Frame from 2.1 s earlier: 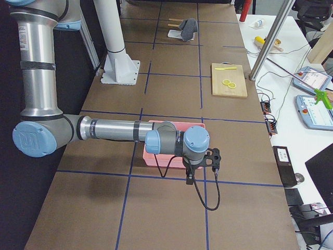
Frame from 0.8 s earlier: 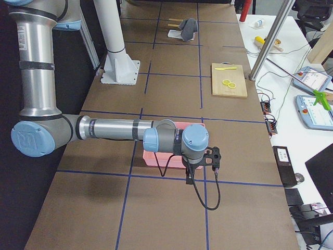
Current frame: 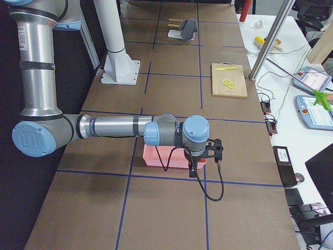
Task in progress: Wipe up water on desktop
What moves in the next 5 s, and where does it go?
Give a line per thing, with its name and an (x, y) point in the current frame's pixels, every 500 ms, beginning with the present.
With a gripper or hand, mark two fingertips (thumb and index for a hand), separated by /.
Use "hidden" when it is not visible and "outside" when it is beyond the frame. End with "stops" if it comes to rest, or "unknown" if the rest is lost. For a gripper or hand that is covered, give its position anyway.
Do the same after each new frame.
gray cloth: (189, 29) (189, 29) (189, 29) (189, 29) (189, 29) (190, 26) (193, 20) (194, 21) (195, 23) (196, 25) (191, 31)
human hand: outside outside (327, 100)/(326, 97) (325, 98)/(323, 94) (324, 95)/(319, 91) stops
robot's left gripper: (192, 0)/(191, 2) (192, 11)/(192, 12) (191, 17)/(192, 20) (191, 19)/(191, 21) (191, 21)/(191, 22) (192, 20)/(192, 20) (194, 13)/(194, 13) (200, 6)/(200, 7) (202, 9)/(202, 9) (200, 15)/(200, 15) (196, 23)/(196, 23)
robot's right gripper: (192, 154)/(192, 173) (194, 152)/(194, 171) (196, 150)/(197, 169) (196, 149)/(196, 168) (198, 143)/(199, 161) (200, 133)/(202, 152) (203, 121)/(207, 139) (200, 96)/(204, 111) (200, 65)/(205, 77) (188, 45)/(194, 56) (180, 38)/(186, 47)

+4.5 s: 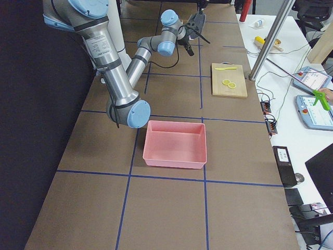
gray cloth: (196, 25) (191, 31) (186, 37) (181, 42) (178, 45) (175, 47) (175, 47) (175, 47) (174, 45) (174, 44) (170, 47)
robot's left gripper: (200, 15)/(200, 15) (196, 23)/(196, 23) (191, 28)/(191, 28) (185, 34)/(185, 34) (181, 36)/(181, 36) (179, 38)/(180, 38) (179, 39)/(179, 39) (179, 39)/(179, 39) (179, 39)/(179, 39) (180, 35)/(184, 36) (190, 27)/(194, 27)
robot's right gripper: (188, 46)/(194, 56) (180, 38)/(186, 47) (174, 38)/(181, 46) (172, 38)/(179, 46) (171, 38)/(178, 46) (170, 38)/(177, 46) (170, 38)/(176, 45) (172, 40)/(175, 44) (174, 41)/(174, 42) (174, 41)/(174, 42) (170, 44)/(170, 44)

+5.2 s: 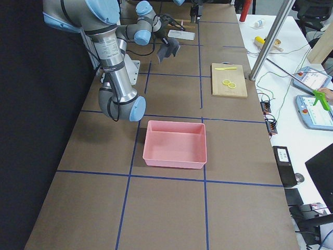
gray cloth: (169, 49) (165, 60) (164, 71) (163, 82) (167, 88) (172, 93) (179, 100) (188, 109) (178, 102) (169, 94) (162, 89)
robot's left gripper: (193, 23)/(198, 24) (201, 14)/(204, 14) (205, 3)/(206, 5) outside/(202, 3) (201, 0)/(201, 4) outside/(201, 3) outside/(200, 2) outside/(200, 2) outside/(198, 0) outside outside
robot's right gripper: (167, 47)/(168, 47) (164, 57)/(164, 58) (167, 66)/(167, 67) (164, 76)/(164, 77) (164, 83)/(164, 83) (171, 89)/(171, 90) (185, 101)/(185, 101) (190, 109)/(190, 109) (181, 101)/(181, 101) (167, 91)/(167, 92) (162, 87)/(162, 88)

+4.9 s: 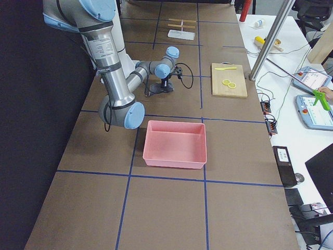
gray cloth: (161, 88) (169, 94) (178, 98) (187, 102) (187, 107) (186, 112) (185, 120) (184, 133) (183, 146) stops
robot's right gripper: (162, 87)/(162, 88) (168, 91)/(168, 91) (179, 99)/(179, 99) (187, 101)/(187, 101) (187, 97)/(187, 97) (188, 95)/(188, 96) (183, 114)/(183, 114) (180, 117)/(182, 125) (183, 122)/(184, 137) (187, 146)/(189, 164) (186, 154)/(187, 173)

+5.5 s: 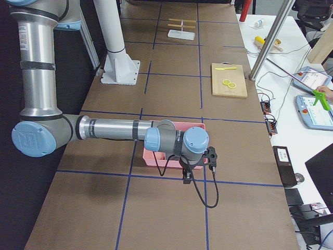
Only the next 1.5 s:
robot's right gripper: (184, 160)/(185, 178) (186, 166)/(185, 186) stops

